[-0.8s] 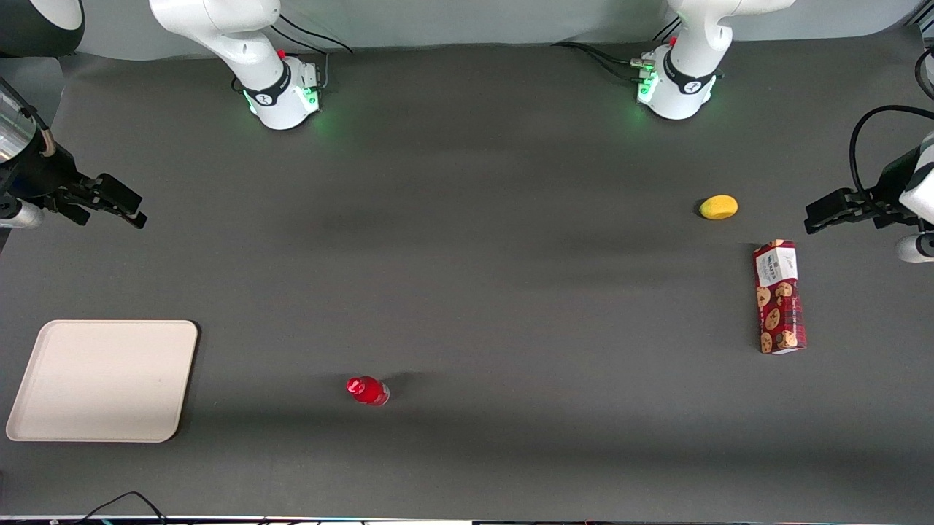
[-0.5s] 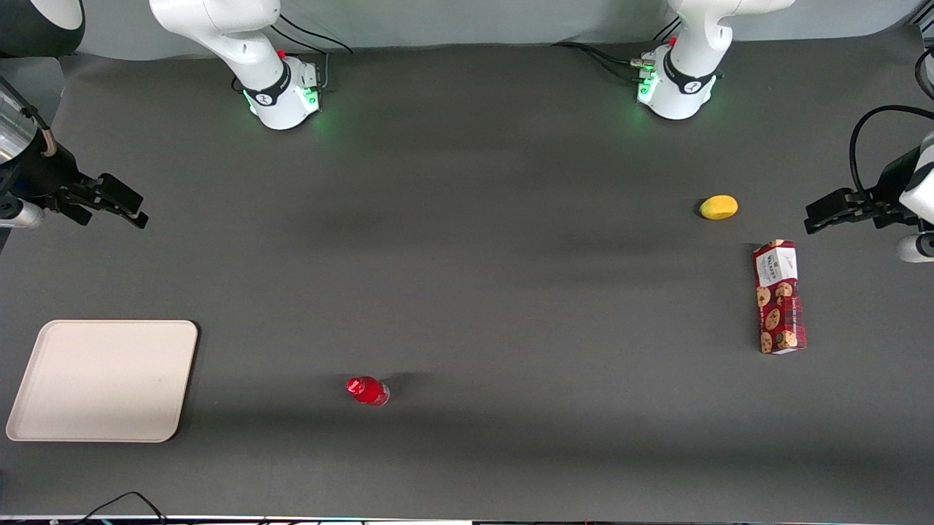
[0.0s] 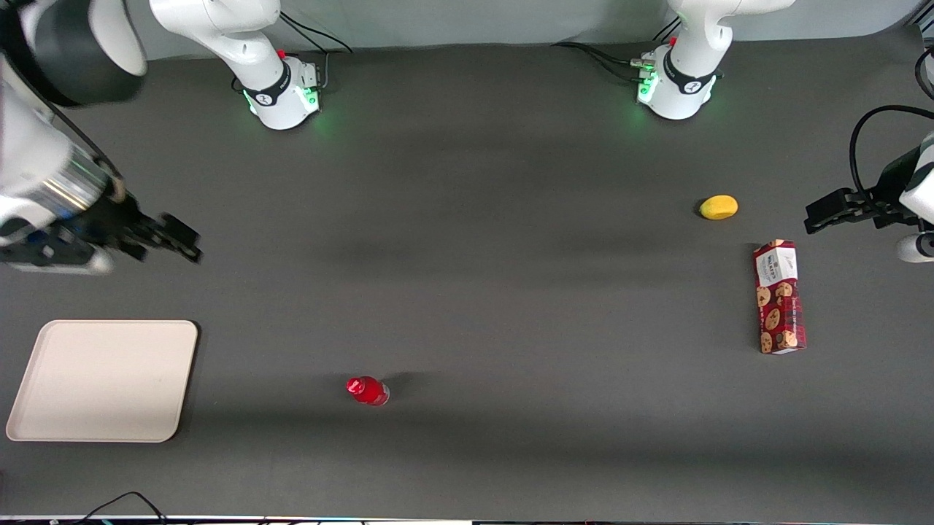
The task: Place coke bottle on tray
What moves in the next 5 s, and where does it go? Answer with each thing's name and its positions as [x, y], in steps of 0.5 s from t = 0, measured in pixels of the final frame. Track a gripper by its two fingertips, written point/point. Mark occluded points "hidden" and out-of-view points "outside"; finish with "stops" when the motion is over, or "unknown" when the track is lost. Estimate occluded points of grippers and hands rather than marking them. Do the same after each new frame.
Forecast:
red coke bottle: [368, 391] [368, 391] [368, 391] [368, 391] [368, 391] [368, 391] [346, 380] [235, 351] [154, 348] [90, 354] [28, 359]
gripper: [147, 257]/[198, 259] [226, 341]/[276, 340] [309, 391]/[357, 390] [324, 392]/[370, 392] [338, 389]/[380, 389] [350, 392]/[367, 393] [345, 387]/[362, 388] [210, 347]/[230, 353] [28, 329]/[53, 333] outside outside/[5, 354]

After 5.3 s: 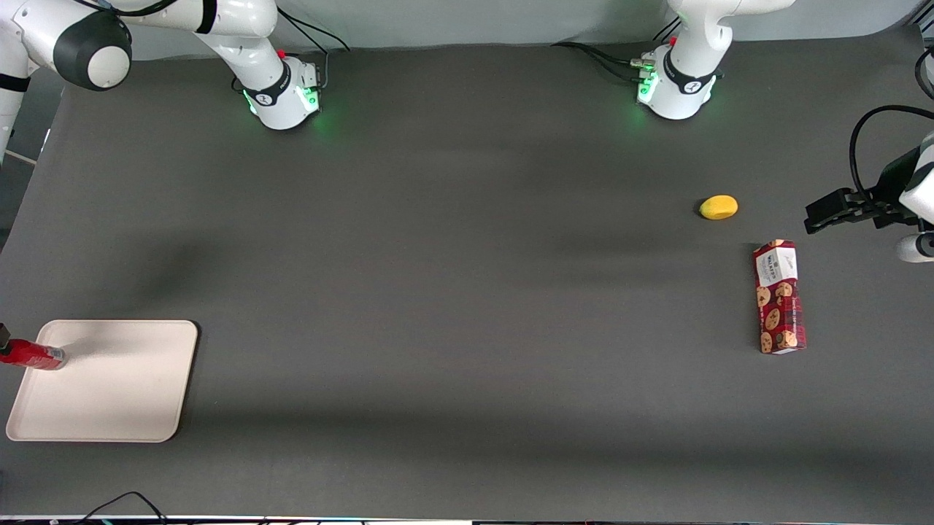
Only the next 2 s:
gripper: outside/[10, 351] outside/[13, 354] outside outside/[8, 340] [37, 274]/[88, 276]

